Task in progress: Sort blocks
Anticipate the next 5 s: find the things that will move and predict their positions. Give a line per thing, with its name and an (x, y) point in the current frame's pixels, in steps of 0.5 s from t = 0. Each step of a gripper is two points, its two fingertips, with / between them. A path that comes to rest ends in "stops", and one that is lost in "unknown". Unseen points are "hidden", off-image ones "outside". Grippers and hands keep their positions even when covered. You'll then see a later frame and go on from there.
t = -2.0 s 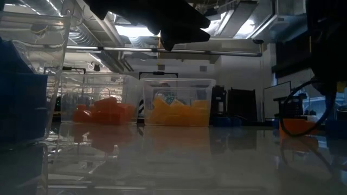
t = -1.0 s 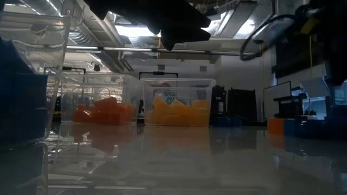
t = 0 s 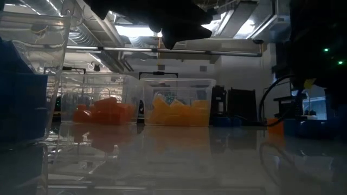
small blue block: (340, 121) (325, 121) (310, 120) (304, 120) stops
large blue block: (307, 128) (275, 128) (243, 127) (230, 127) stops
robot's left gripper: (210, 34)/(210, 23) (210, 33)/(210, 21) (207, 7)/outside (220, 44)/(219, 35) (232, 44)/(234, 35) (243, 15)/(245, 5) (227, 31)/(228, 24) (218, 92)/(221, 90) (252, 90)/(259, 82) (287, 83)/(300, 74) (277, 95)/(289, 90)
robot's right gripper: outside (285, 130)/(285, 130) (231, 117)/(231, 117) (216, 84)/(216, 84) (249, 78)/(249, 78) (266, 81)/(266, 81) (284, 75)/(284, 75) stops

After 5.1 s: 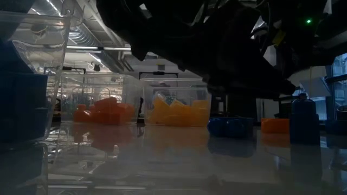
small blue block: (304, 120) (304, 120) (304, 120) (304, 120) (304, 120) (304, 120) (304, 120) (301, 120) (299, 120) stops
robot's left gripper: (277, 95)/(289, 90) (280, 87)/(292, 84) (282, 93)/(295, 87) (282, 94)/(295, 89) (282, 93)/(295, 89) (281, 95)/(295, 90) (277, 107)/(290, 104) (284, 109)/(298, 107) (284, 109)/(298, 106) (285, 115)/(300, 113) (289, 115)/(298, 115)
robot's right gripper: (284, 77)/(284, 77) (284, 78)/(284, 78) (288, 80)/(288, 80) (315, 53)/(314, 53) outside/(346, 39) outside/(329, 56) (335, 112)/(320, 108) (315, 118)/(304, 114) (308, 128)/(298, 124) (304, 129)/(295, 125) (302, 127)/(293, 123)

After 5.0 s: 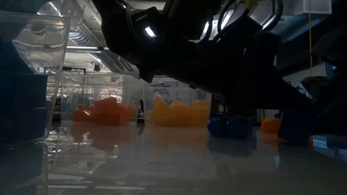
small blue block: (297, 120) (296, 117) (293, 108) (275, 72) (254, 34) hidden hidden (8, 54) stops
robot's left gripper: (289, 115)/(298, 115) (290, 108)/(298, 108) (289, 100)/(298, 99) (282, 56)/(290, 54) outside outside outside outside outside outside outside
robot's right gripper: (302, 127)/(293, 123) (303, 128)/(294, 124) (310, 103)/(300, 102) (303, 60)/(293, 61) (303, 59)/(293, 61) (303, 59)/(293, 61) (296, 52)/(287, 54) (290, 46)/(283, 48) (261, 69)/(258, 73) (244, 84)/(242, 90) (240, 111)/(237, 117)

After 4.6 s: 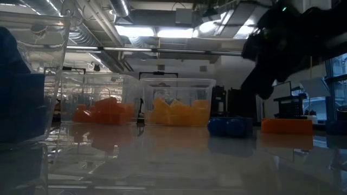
large blue block: (230, 127) (230, 127) (230, 127) (230, 128) (230, 128) (233, 129) (234, 130) (235, 130) (235, 130) (237, 129) (243, 125)
orange block: (287, 126) (291, 125) (293, 125) stops
robot's left gripper: outside outside outside outside outside outside outside outside (205, 55)/(202, 46) (225, 117)/(226, 122) (226, 126)/(228, 132)
robot's right gripper: (241, 88)/(239, 94) (237, 111)/(235, 117) (245, 114)/(242, 121) (241, 113)/(239, 121) (243, 116)/(240, 125) (242, 118)/(242, 119) (242, 118)/(241, 119) (242, 119)/(241, 120) (243, 119)/(242, 120) (244, 118)/(243, 121) (254, 114)/(247, 124)

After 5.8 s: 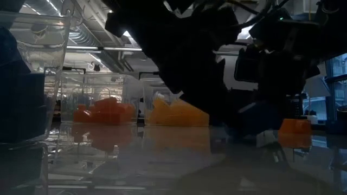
large blue block: (253, 119) (253, 116) (260, 117) (267, 118) (272, 119) (273, 119) (272, 119) (271, 119) (271, 119) (261, 118) (244, 126)
robot's left gripper: (233, 121)/(239, 126) (232, 122)/(238, 127) (234, 122)/(240, 127) (243, 113)/(248, 119) (240, 112)/(246, 118) (235, 109)/(240, 114) (233, 109)/(240, 112) (241, 101)/(249, 103) (249, 99)/(258, 96) (251, 99)/(260, 94) (255, 96)/(263, 91)
robot's right gripper: (257, 98)/(253, 112) (240, 99)/(239, 112) (231, 104)/(231, 105) (238, 110)/(238, 110) (243, 107)/(242, 109) (241, 102)/(237, 113) (231, 106)/(227, 115) (223, 86)/(220, 93) (256, 76)/(250, 81) (290, 93)/(278, 96) (275, 110)/(267, 110)

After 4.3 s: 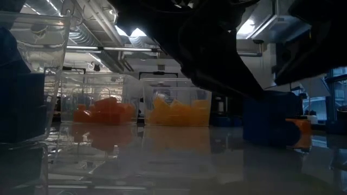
small blue block: (8, 54) (8, 54) (8, 54) (8, 54) (8, 54) (8, 54) (8, 54) (8, 54) (8, 54) (12, 54) (16, 53)
large blue block: (271, 119) (249, 120) (238, 133) (231, 134) (225, 134) stops
clear bin of blue blocks: (27, 79) (27, 79) (27, 79) (27, 79) (27, 79) (27, 79) (27, 79) (27, 79) (29, 79) (32, 79) (35, 80)
robot's left gripper: (249, 100)/(258, 96) (257, 93)/(266, 87) (250, 103)/(254, 100) (240, 113)/(241, 111) (232, 109)/(234, 108) (225, 102)/(224, 102) (220, 104)/(218, 105) (215, 109)/(213, 110) (221, 127)/(219, 130) (225, 127)/(224, 130) (224, 128)/(223, 131)
robot's right gripper: (284, 76)/(274, 81) (280, 111)/(270, 111) (274, 109)/(266, 109) (269, 85)/(257, 86) (254, 100)/(242, 103) (241, 100)/(231, 108) (245, 103)/(234, 113) (250, 113)/(240, 122) (250, 100)/(241, 114) (255, 97)/(252, 115) (247, 113)/(246, 127)

